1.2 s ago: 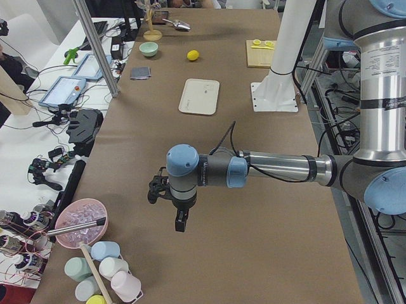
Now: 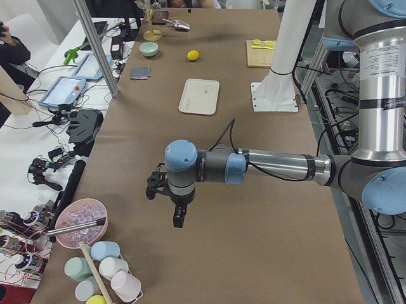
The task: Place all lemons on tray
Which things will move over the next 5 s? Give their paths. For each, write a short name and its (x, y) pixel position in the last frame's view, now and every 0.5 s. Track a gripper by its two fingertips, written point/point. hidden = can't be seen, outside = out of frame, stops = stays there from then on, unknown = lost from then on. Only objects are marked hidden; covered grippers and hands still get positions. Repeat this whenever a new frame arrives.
yellow lemon: (193, 55) (193, 55) (193, 55) (193, 55) (193, 55) (193, 55) (193, 55) (190, 57) (187, 60) (191, 66) (196, 73)
left gripper: (178, 227)/(180, 220) (180, 204)/(182, 198) (182, 182)/(183, 177) (184, 165)/(185, 161) (186, 166)/(187, 161) (187, 168)/(188, 163) (187, 170)/(189, 165) (185, 171)/(189, 166) (184, 172)/(188, 167) (182, 168)/(188, 164) (181, 164)/(187, 160)
right gripper: (189, 13)/(190, 11) (188, 24)/(189, 22) (187, 36)/(187, 33) (187, 47)/(187, 44) (191, 54)/(191, 51) (192, 56)/(192, 53) (194, 59)/(193, 55) (192, 61)/(190, 57) (191, 62)/(187, 59) (195, 68)/(190, 65) (201, 74)/(194, 71)

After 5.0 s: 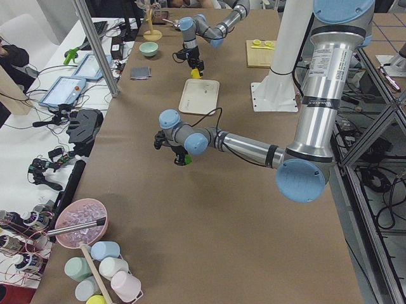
yellow lemon: (196, 73) hidden hidden hidden hidden hidden hidden hidden (202, 82) stops
green lime: (186, 159) (192, 136) (198, 114) (202, 98) stops
left gripper: (181, 164)/(187, 160) (187, 141)/(193, 137) (193, 118)/(199, 114) (198, 101)/(203, 98) (196, 102)/(200, 99) (189, 103)/(193, 100) (183, 105)/(186, 102) (176, 113)/(178, 110) (170, 152)/(167, 148) (171, 187)/(169, 182) (179, 221)/(180, 214)
right gripper: (201, 75)/(195, 72) (199, 71)/(193, 68) (196, 67)/(191, 65) (194, 61)/(188, 58) (192, 49)/(186, 45) (189, 38)/(184, 35) (186, 27)/(183, 24) (184, 17)/(182, 14) (185, 14)/(184, 11) (186, 12)/(186, 10) (188, 12)/(188, 10)

